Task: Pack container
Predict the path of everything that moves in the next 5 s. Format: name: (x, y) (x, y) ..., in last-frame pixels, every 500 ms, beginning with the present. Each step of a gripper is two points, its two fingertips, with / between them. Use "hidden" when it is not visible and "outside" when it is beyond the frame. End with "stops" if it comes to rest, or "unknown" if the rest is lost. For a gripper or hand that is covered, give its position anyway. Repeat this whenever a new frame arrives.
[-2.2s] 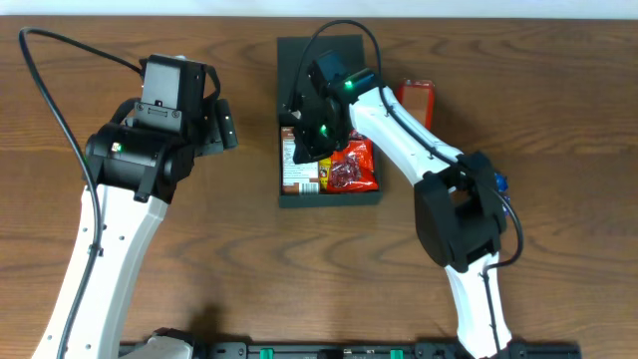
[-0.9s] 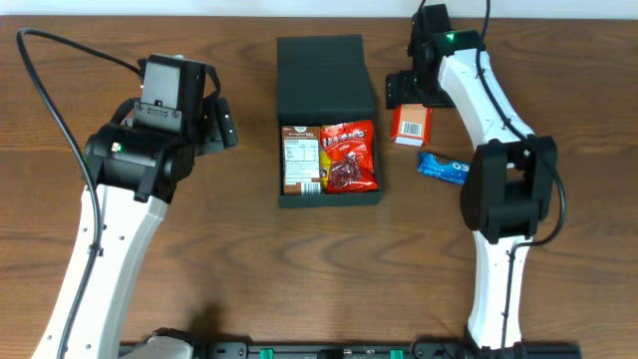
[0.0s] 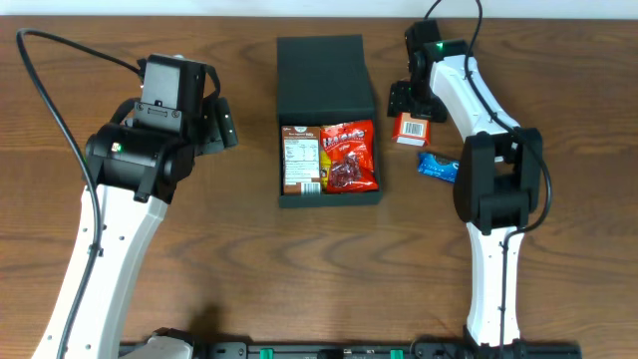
orange carton: (415, 113) (419, 103) (395, 98) (400, 125) (356, 141) (359, 146) (363, 151) (362, 153) (355, 156) stops
robot's right gripper: (397, 114)/(428, 119) (402, 101)/(431, 105) (370, 104)/(399, 102) (380, 131)/(410, 128) (335, 144)/(366, 141) (340, 155)/(372, 156) (333, 138)/(379, 139) (358, 120)/(358, 120) (355, 135)/(355, 135) (358, 122)/(358, 122) (377, 139)/(377, 139)

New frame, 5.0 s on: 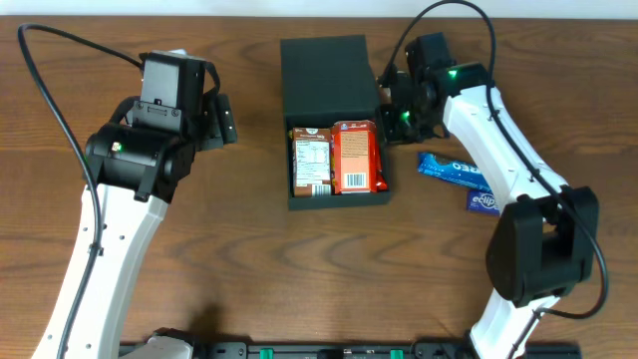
orange carton: (354, 158) (351, 158) (341, 158) (337, 158) (337, 158) (338, 158) (340, 158) (343, 158) stops
robot's left gripper: (159, 121)/(217, 111) (160, 121)/(217, 111) (159, 121)/(217, 111) (159, 121)/(217, 111) (163, 120)/(219, 111) (163, 120)/(219, 111) (203, 135)/(245, 130) (237, 153)/(274, 143) (257, 158)/(292, 148) (265, 163)/(294, 155) (271, 163)/(292, 157)
robot's right gripper: (377, 139)/(377, 139) (374, 152)/(374, 152) (359, 160)/(359, 160) (373, 137)/(373, 137) (331, 134)/(331, 134) (318, 154)/(318, 154) (324, 152)/(324, 152) (325, 151)/(325, 151) stops

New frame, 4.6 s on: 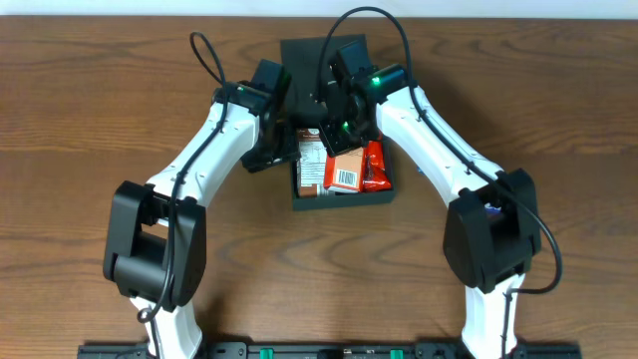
orange carton: (347, 157) (347, 157) (347, 157) (346, 157) (345, 157) (345, 157) (348, 156) (363, 155) (363, 155) (362, 155) (358, 153)
robot's left gripper: (269, 163)/(293, 156) (271, 163)/(292, 157) (287, 158)/(288, 157) (286, 157)/(287, 157) (286, 157)/(287, 157) (286, 157)/(287, 157) (286, 157)/(287, 157) (286, 157)/(287, 157) (286, 157)/(287, 157) (286, 157)/(287, 157) (276, 150)/(277, 150)
robot's right gripper: (329, 148)/(329, 148) (329, 148)/(329, 148) (330, 148)/(330, 148) (337, 148)/(337, 148) (327, 148)/(327, 148) (327, 148)/(327, 148) (334, 147)/(334, 147) (341, 148)/(341, 148) (353, 128)/(353, 128) (443, 124)/(443, 124) (473, 128)/(473, 128)

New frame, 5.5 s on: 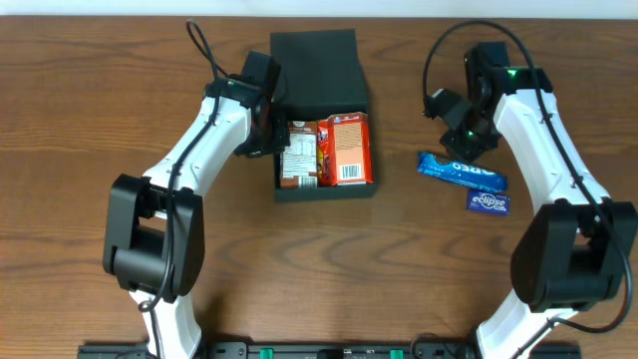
blue Oreo pack: (462, 173) (462, 173) (462, 173) (462, 173) (462, 173) (460, 173) (453, 165) (412, 146) (344, 128) (312, 126) (316, 138)
robot's left gripper: (267, 147)/(280, 145) (256, 133)/(294, 126) (254, 126)/(293, 119) (253, 128)/(293, 121) (254, 127)/(293, 120) (254, 126)/(293, 118) (254, 125)/(293, 118) (231, 117)/(270, 107) (171, 114)/(214, 97) stops
robot's right gripper: (452, 157)/(466, 144) (444, 163)/(469, 139) (439, 181)/(461, 158) (439, 177)/(458, 152) (436, 178)/(454, 155) (434, 176)/(446, 160) (432, 161)/(443, 149) (411, 116)/(425, 108) (324, 79)/(341, 74) (301, 107)/(319, 107) (307, 119)/(324, 120)

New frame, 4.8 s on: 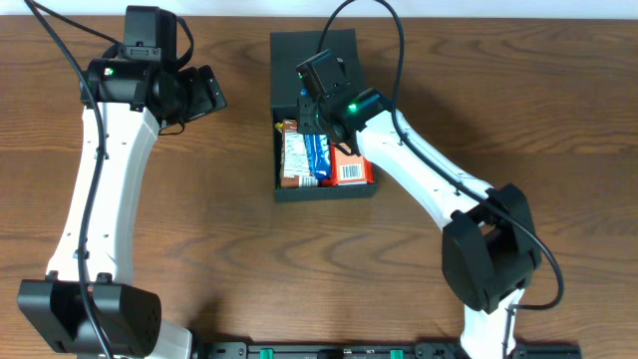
orange carton: (350, 150) (353, 150) (358, 153) stops
blue Oreo pack: (314, 135) (320, 146) (325, 150) stops
robot's right gripper: (305, 114)/(322, 115) (311, 128)/(328, 129) (315, 135)/(332, 135) (296, 93)/(323, 89) (313, 109)/(313, 109) (315, 116)/(315, 116) (318, 132)/(318, 132) (313, 120)/(313, 120) (336, 101)/(336, 101) (332, 114)/(332, 114) (328, 105)/(328, 105)

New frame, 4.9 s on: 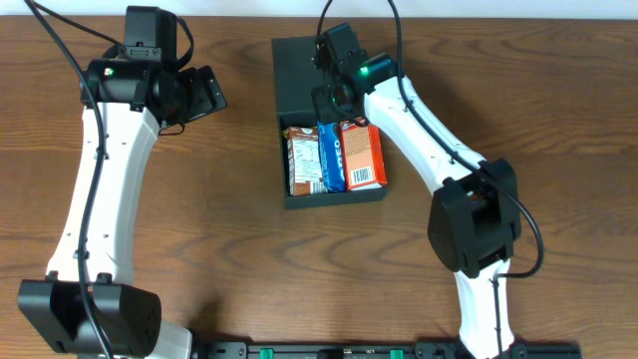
blue Eclipse gum pack: (486, 209) (486, 209) hidden hidden hidden (486, 209) (486, 209) (486, 209) (485, 205) (484, 200) (477, 168)
robot's right gripper: (330, 107)/(330, 107) (326, 107)/(326, 107) (325, 110)/(325, 110) (454, 77)/(454, 77) (546, 158)/(546, 158) (494, 192)/(494, 192) (495, 193)/(502, 219) (490, 190)/(497, 214) (481, 198)/(487, 219) (481, 198)/(486, 214) (469, 156)/(476, 170)

